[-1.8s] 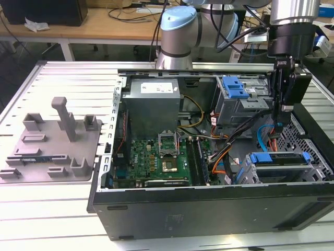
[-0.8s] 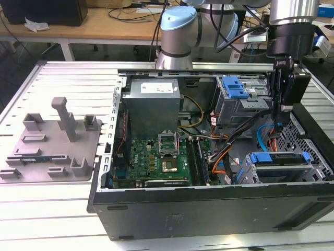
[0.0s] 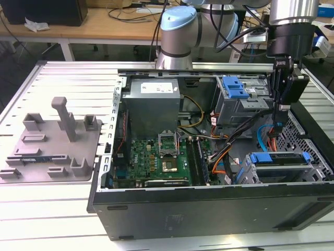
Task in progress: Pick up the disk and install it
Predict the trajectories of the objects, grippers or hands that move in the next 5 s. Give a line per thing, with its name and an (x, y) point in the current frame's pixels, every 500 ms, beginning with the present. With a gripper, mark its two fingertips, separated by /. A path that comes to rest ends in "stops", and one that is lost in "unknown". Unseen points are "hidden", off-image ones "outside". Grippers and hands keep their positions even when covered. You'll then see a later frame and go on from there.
black power connector with red and orange wires: (276, 131) (276, 131) (276, 131) (276, 131) (279, 131) (283, 132) (284, 132) (285, 133) (286, 133) stops
gripper: (280, 119)/(283, 121) (281, 120)/(282, 121) (281, 120)/(282, 121) (282, 119)/(283, 120) (286, 122)/(287, 123) (288, 126)/(290, 127) (290, 126)/(292, 128) (290, 126)/(291, 127) (290, 126)/(291, 127) (292, 128)/(293, 129) (293, 132)/(295, 134)

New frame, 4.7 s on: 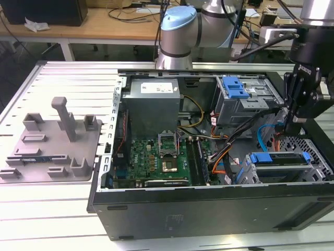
black power connector with red and orange wires: (288, 134) (288, 135) (288, 136) (288, 137) (289, 139) (290, 139) (291, 140) (292, 141) (292, 143) (293, 145) (293, 146)
gripper: (293, 129)/(294, 131) (294, 133)/(295, 135) (294, 135)/(296, 137) (293, 134)/(294, 136) (292, 134)/(294, 136) (293, 134)/(294, 137) (293, 135)/(294, 137) (295, 137)/(296, 139) (295, 139)/(297, 141) (296, 140)/(297, 142) (296, 142)/(298, 144)

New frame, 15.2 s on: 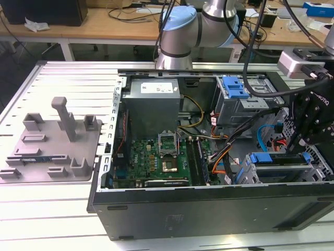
gripper: (295, 146)/(297, 149) (295, 147)/(297, 149) (295, 148)/(296, 150) (294, 148)/(296, 151) (294, 149)/(296, 152) (293, 150)/(295, 153) (293, 150)/(295, 153) (297, 139)/(303, 147) stops

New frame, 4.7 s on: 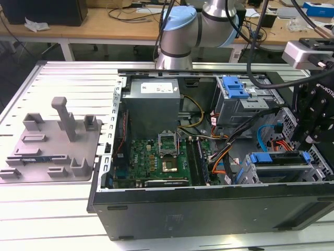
gripper: (298, 139)/(304, 147) (298, 139)/(304, 147) (296, 136)/(302, 143) (297, 128)/(303, 135) (294, 123)/(301, 128) (290, 121)/(296, 126) (282, 119)/(288, 124) (279, 119)/(284, 125) (280, 120)/(286, 125) (277, 123)/(283, 129) (278, 126)/(281, 129)

